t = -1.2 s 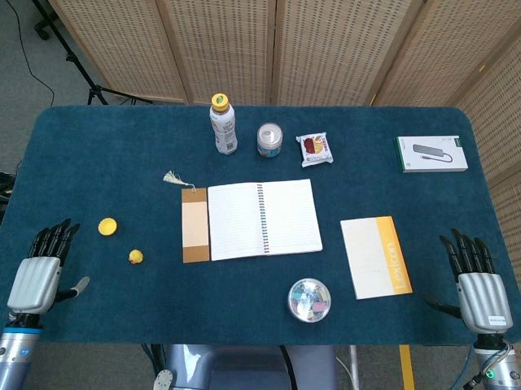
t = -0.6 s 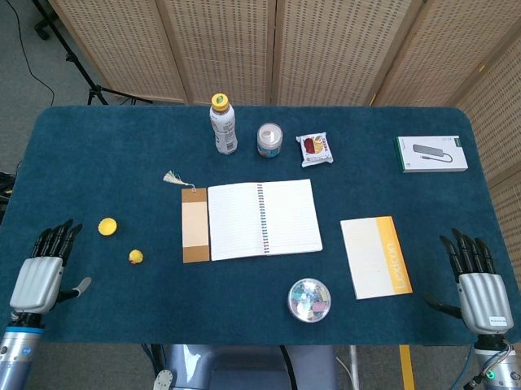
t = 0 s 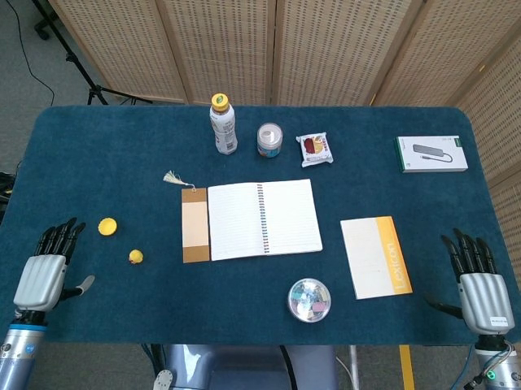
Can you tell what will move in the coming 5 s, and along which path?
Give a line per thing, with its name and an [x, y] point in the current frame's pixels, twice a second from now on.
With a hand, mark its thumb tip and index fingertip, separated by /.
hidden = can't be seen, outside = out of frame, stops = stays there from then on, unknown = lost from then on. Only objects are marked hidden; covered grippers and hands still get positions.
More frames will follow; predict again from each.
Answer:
small yellow toy chick: [136, 257] [136, 257] [136, 257] [136, 257] [136, 257] [136, 257] [135, 258] [134, 256] [133, 253] [113, 242] [99, 236]
left robot hand: [93, 276]/[85, 223] [107, 270]/[108, 241] [116, 266]/[118, 241] [127, 265]/[128, 241] [133, 265]/[134, 242] [137, 265]/[138, 249] [135, 264]/[134, 251] [134, 262]/[133, 250] [132, 260]/[132, 247] [112, 248]/[111, 235] [99, 242]/[98, 229]

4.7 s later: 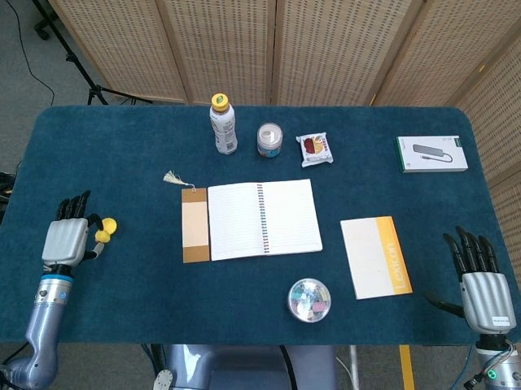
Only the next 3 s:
small yellow toy chick: [103, 236] [97, 236] [98, 230] [102, 226] stops
left robot hand: [103, 243]/[101, 229] [97, 241]/[96, 228] [98, 236]/[97, 223] [102, 232]/[101, 219] [105, 232]/[105, 216] [104, 232]/[101, 209] [103, 232]/[99, 205]

